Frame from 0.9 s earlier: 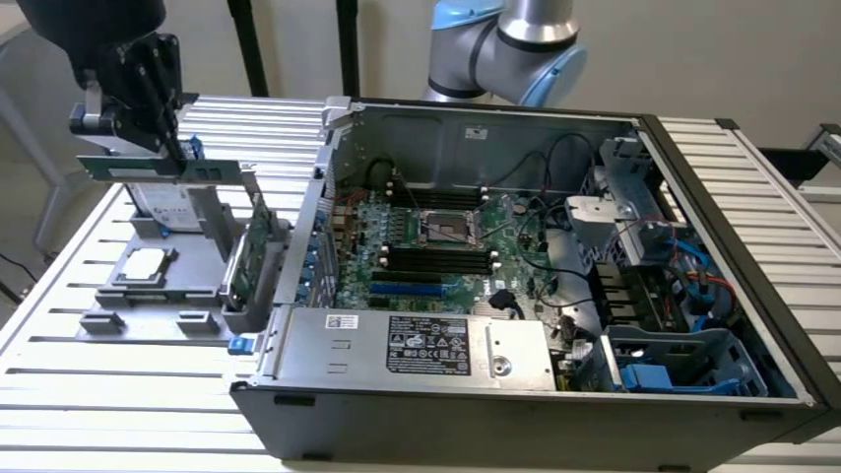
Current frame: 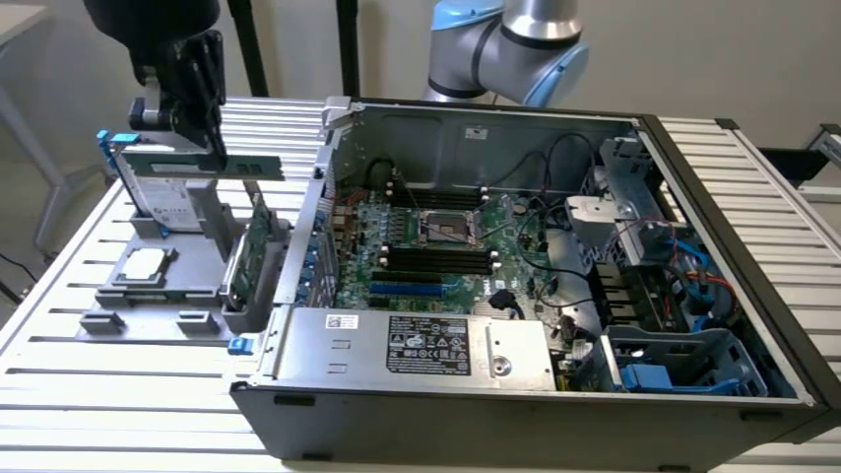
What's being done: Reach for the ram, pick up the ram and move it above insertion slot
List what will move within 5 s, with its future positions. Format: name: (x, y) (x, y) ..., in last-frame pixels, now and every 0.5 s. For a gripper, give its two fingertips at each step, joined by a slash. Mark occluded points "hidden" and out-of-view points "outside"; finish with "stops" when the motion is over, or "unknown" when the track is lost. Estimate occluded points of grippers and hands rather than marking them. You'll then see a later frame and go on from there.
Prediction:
green RAM stick: (202, 167) (227, 164) (250, 162) (272, 160) (296, 158) (321, 156) (347, 155) (372, 153) (397, 151) (414, 147) (428, 142)
gripper: (229, 163)/(228, 166) (253, 162)/(253, 164) (277, 160)/(276, 162) (300, 158)/(300, 161) (324, 157)/(323, 159) (348, 155)/(348, 157) (373, 153)/(373, 156) (398, 152)/(398, 154) (422, 150)/(422, 153) (440, 147)/(441, 150) (451, 141)/(451, 143)

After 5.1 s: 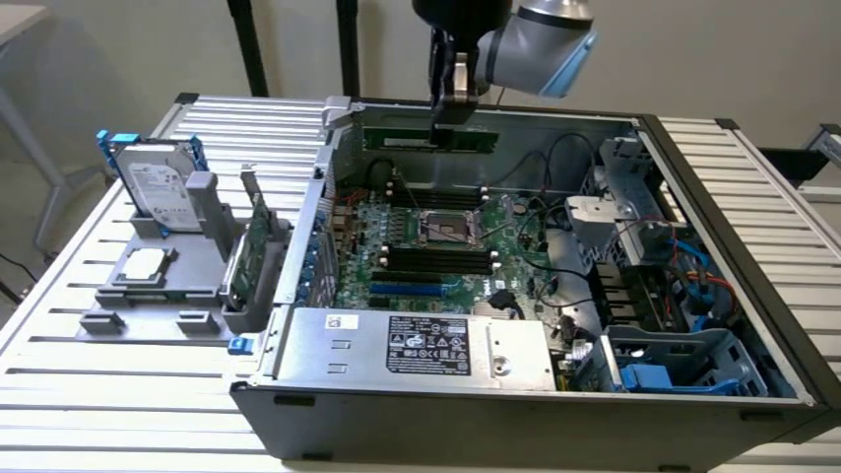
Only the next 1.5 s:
green RAM stick: (431, 141) (437, 134) (442, 131) (448, 130)
gripper: (452, 140)/(453, 142) (458, 132)/(458, 134) (462, 129)/(463, 131) (468, 129)/(469, 131)

